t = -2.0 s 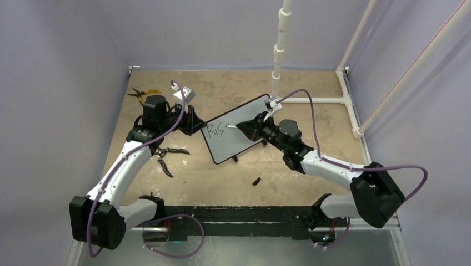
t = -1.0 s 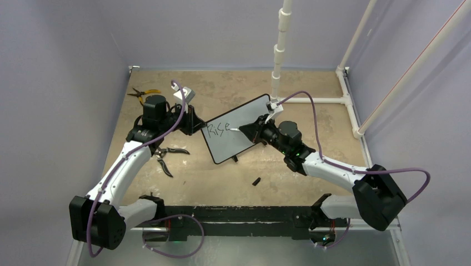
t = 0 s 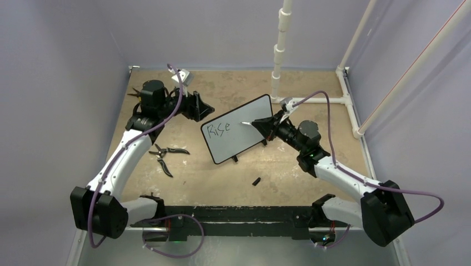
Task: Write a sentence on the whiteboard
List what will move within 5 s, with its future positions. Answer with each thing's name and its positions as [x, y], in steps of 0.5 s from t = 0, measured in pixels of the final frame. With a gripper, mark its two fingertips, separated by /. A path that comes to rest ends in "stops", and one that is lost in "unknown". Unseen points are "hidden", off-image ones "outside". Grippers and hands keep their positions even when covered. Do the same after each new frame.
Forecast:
robot's left gripper: [204, 102]/[214, 109] [224, 104]/[232, 111] [227, 106]/[233, 111] [230, 109]/[233, 112] [231, 110]/[233, 112] [232, 110]/[236, 114] stops

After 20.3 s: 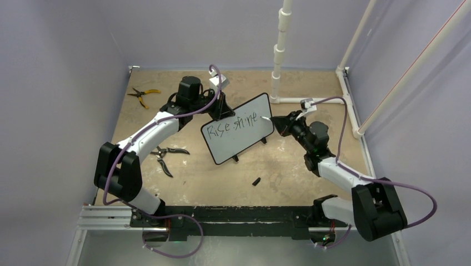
white marker pen: [269, 119] [250, 134] [228, 151] [223, 149] [226, 152] [227, 148] [225, 151] [225, 158] [229, 153] stops
robot's right gripper: [272, 117]/[273, 116] [250, 136]/[251, 135] [229, 149]/[230, 148] [226, 146]/[227, 145] [229, 149]/[230, 148] [230, 145]/[231, 144] [228, 148]/[229, 147] [228, 155]/[229, 154] [232, 149]/[232, 148] [235, 145]/[236, 144] [231, 145]/[232, 144]

